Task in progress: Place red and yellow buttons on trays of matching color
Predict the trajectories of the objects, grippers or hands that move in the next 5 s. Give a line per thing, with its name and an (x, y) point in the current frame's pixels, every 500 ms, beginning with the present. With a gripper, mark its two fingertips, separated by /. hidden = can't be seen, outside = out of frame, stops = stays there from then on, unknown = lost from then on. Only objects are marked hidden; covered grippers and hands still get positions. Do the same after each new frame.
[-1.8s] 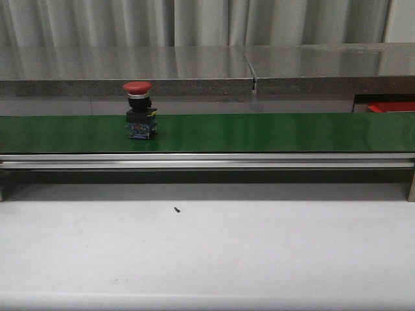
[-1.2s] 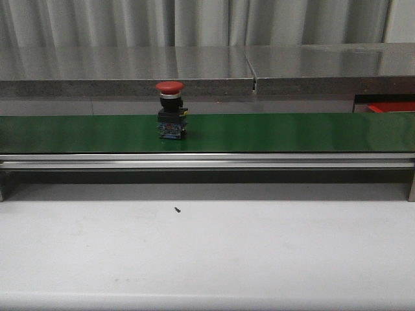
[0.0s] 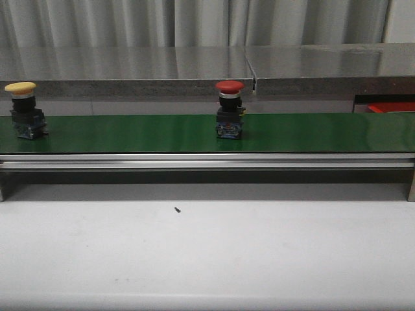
red mushroom push button: (230, 110) (254, 110) (279, 109) (306, 109) (332, 109) (357, 109) (381, 110) hidden hidden hidden hidden
yellow mushroom push button: (26, 111) (49, 111) (73, 111) (98, 110) (123, 110) (146, 110) (171, 110) (195, 110) (220, 109) (243, 109) (266, 109)
robot's right gripper: outside outside outside outside outside (369, 87)/(413, 81) (368, 113)/(390, 111) outside outside outside outside

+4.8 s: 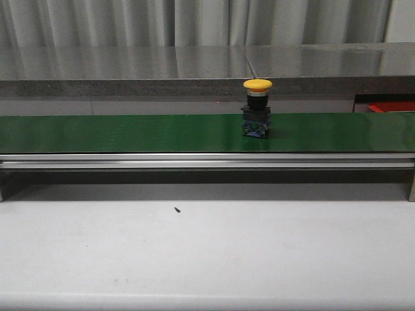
yellow mushroom push button: (257, 109) (279, 109) (301, 108) (326, 108) (352, 108) (378, 107) (402, 107) (412, 107) hidden hidden hidden
robot's right gripper: outside outside outside outside outside outside (404, 98)/outside (407, 104)/outside outside outside outside

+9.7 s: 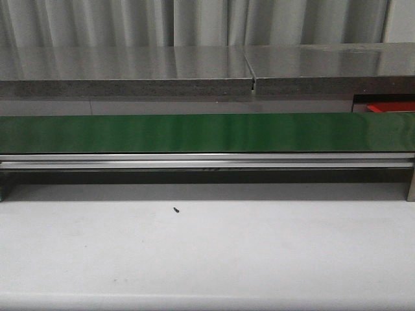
red push button with yellow tab: hidden hidden hidden hidden hidden hidden hidden (12, 112) (35, 111) (59, 111) (85, 111)

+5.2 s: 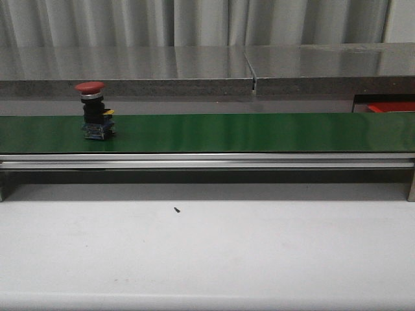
red push button with yellow tab: (95, 111) (122, 111) (149, 111) (174, 110) (200, 110) (227, 110) (251, 110) (276, 110) (303, 110) (330, 109) (358, 109)
yellow push button with yellow tab: hidden hidden hidden (0, 102) (0, 111) (9, 114) (29, 113) (54, 113) (80, 113) (106, 113) (133, 113)
robot's right gripper: outside outside outside outside outside outside outside outside outside outside (383, 90)/outside

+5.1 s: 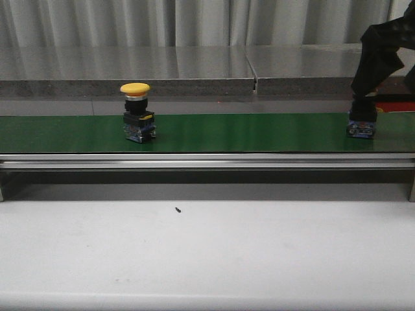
red push button with yellow tab: (364, 109) (383, 110) hidden hidden hidden hidden hidden hidden hidden hidden hidden
yellow push button with yellow tab: (138, 113) (163, 113) (189, 113) (213, 112) (240, 112) (265, 112) (290, 112) (314, 111) (343, 111) (368, 106) (393, 101)
robot's right gripper: (376, 92)/outside (372, 104)/(394, 104) outside outside outside outside outside outside outside (381, 102)/outside (380, 109)/(402, 109)

